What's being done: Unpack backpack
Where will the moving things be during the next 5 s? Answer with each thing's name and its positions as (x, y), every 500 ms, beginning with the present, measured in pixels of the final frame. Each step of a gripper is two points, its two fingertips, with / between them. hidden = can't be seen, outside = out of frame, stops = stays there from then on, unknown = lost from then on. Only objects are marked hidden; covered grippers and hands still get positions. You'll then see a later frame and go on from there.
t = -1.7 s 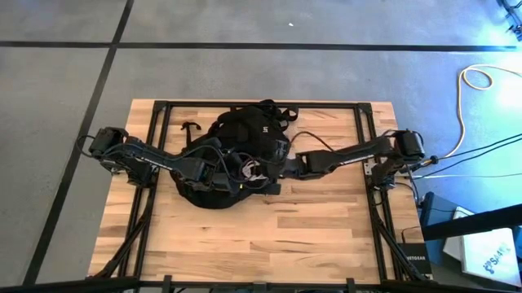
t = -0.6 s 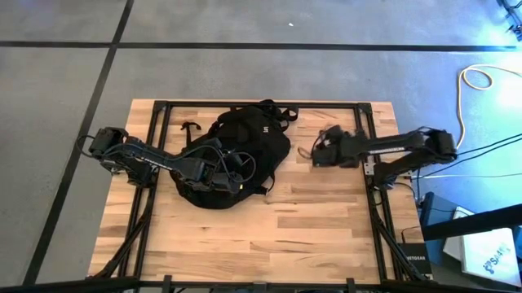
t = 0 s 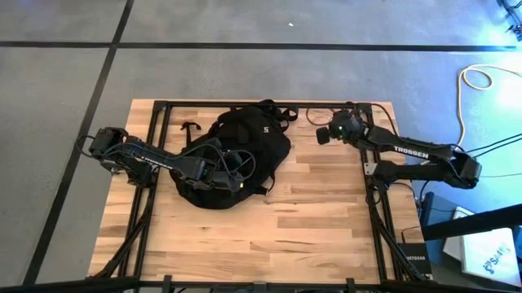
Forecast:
cardboard box: hidden hidden hidden hidden hidden hidden hidden hidden (114, 17) (91, 77) (57, 145)
robot's left gripper: (236, 150)/(236, 150) (236, 150)/(236, 150) (236, 150)/(236, 150) (236, 150)/(236, 150) (237, 151)/(237, 151) (238, 157)/(238, 157) (241, 157)/(241, 157) (241, 158)/(241, 158) (244, 157)/(244, 157) (244, 157)/(244, 157) (248, 159)/(248, 159)
robot's right gripper: (330, 125)/(330, 125) (335, 124)/(335, 124) (340, 123)/(344, 124) (314, 128)/(323, 123) (275, 154)/(278, 140) (248, 182)/(247, 170) (246, 182)/(245, 169) (247, 169)/(248, 157) stops

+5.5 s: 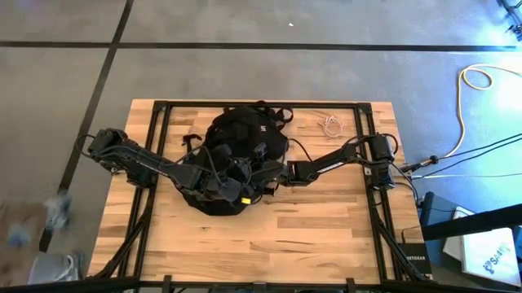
black backpack: (234, 160) (232, 158) (232, 160) (232, 162) (232, 164) (231, 170) (231, 175) (228, 179) stops
robot's left gripper: (253, 159)/(253, 159) (253, 158)/(253, 158) (252, 158)/(252, 158) (252, 158)/(252, 158) (251, 157)/(251, 157) (253, 157)/(253, 157) (244, 170)/(244, 170) (232, 188)/(232, 188) stops
robot's right gripper: (246, 160)/(245, 150) (243, 154)/(244, 144) (242, 152)/(245, 141) (240, 167)/(241, 155) (241, 171)/(239, 159) (242, 182)/(239, 170) (246, 184)/(243, 172) (243, 184)/(240, 172) (238, 183)/(236, 170) (235, 176)/(236, 163) (254, 183)/(251, 171)

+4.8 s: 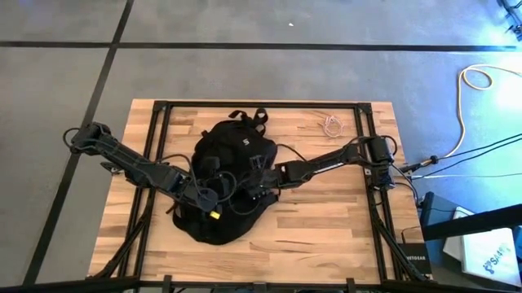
robot's left gripper: (232, 185)/(232, 185) (232, 185)/(232, 185) (232, 185)/(232, 185) (233, 186)/(233, 186) (234, 187)/(234, 187) (235, 187)/(235, 187) (235, 187)/(235, 187) (236, 182)/(236, 184) (237, 171)/(239, 190) (195, 155)/(206, 170) (193, 159)/(204, 171)
robot's right gripper: (253, 183)/(250, 171) (254, 185)/(251, 172) (255, 184)/(252, 170) (246, 190)/(249, 177) (237, 196)/(237, 183) (234, 191)/(232, 178) (234, 185)/(231, 169) stops

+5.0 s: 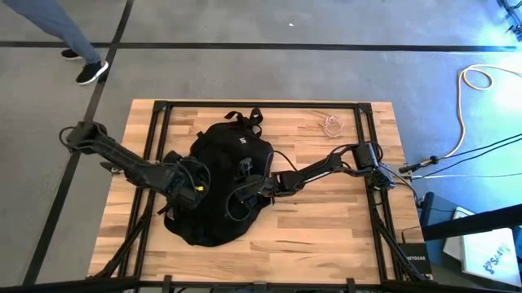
robot's left gripper: (193, 159)/(204, 171) (209, 168)/(218, 180) (218, 170)/(226, 183) (225, 173)/(233, 186) (227, 174)/(234, 187) (228, 174)/(234, 188) (224, 168)/(229, 184) (222, 168)/(227, 184) (213, 159)/(221, 173) (211, 158)/(220, 170) (219, 163)/(226, 176)

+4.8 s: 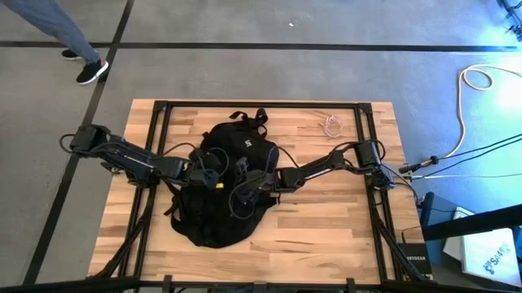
black backpack: (226, 183) (227, 184) (230, 184) (232, 184) (232, 184) (232, 184) (246, 186) (254, 189) (258, 190) (248, 185) (239, 180)
robot's left gripper: (218, 162)/(226, 175) (220, 164)/(227, 177) (220, 165)/(227, 178) (220, 165)/(227, 179) (220, 165)/(227, 178) (220, 165)/(227, 178) (227, 171)/(233, 184) (228, 171)/(235, 185) (242, 189)/(243, 206) (246, 207)/(243, 225) (242, 215)/(239, 234)
robot's right gripper: (231, 182)/(227, 171) (234, 178)/(232, 170) (234, 177)/(233, 171) (241, 174)/(240, 169) (249, 174)/(248, 172) (258, 173)/(258, 171) (286, 169)/(285, 168) (298, 175)/(297, 173) (283, 177)/(282, 175) (267, 168)/(267, 166) (258, 161)/(258, 159)

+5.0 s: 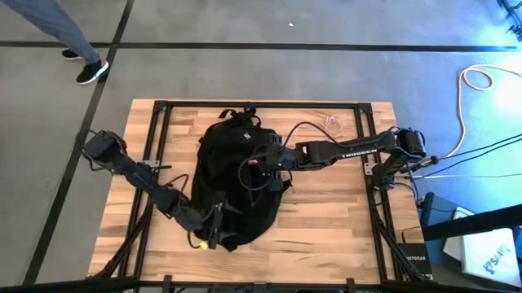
coiled black cable: hidden hidden hidden (268, 161) (298, 156) (308, 148) (313, 135) (316, 134) (320, 135) (321, 135) hidden
robot's left gripper: (242, 215)/(239, 234) (247, 211)/(246, 229) (247, 209)/(246, 227) (246, 208)/(245, 225) (247, 207)/(247, 225) stops
robot's right gripper: (258, 161)/(258, 159) (260, 163)/(260, 160) (263, 168)/(263, 164) (272, 164)/(272, 161) (312, 160)/(312, 158) (320, 147)/(321, 145) (317, 142)/(320, 138) (326, 139)/(332, 128) (330, 147)/(334, 136) (330, 155)/(334, 144) (318, 166)/(320, 155)

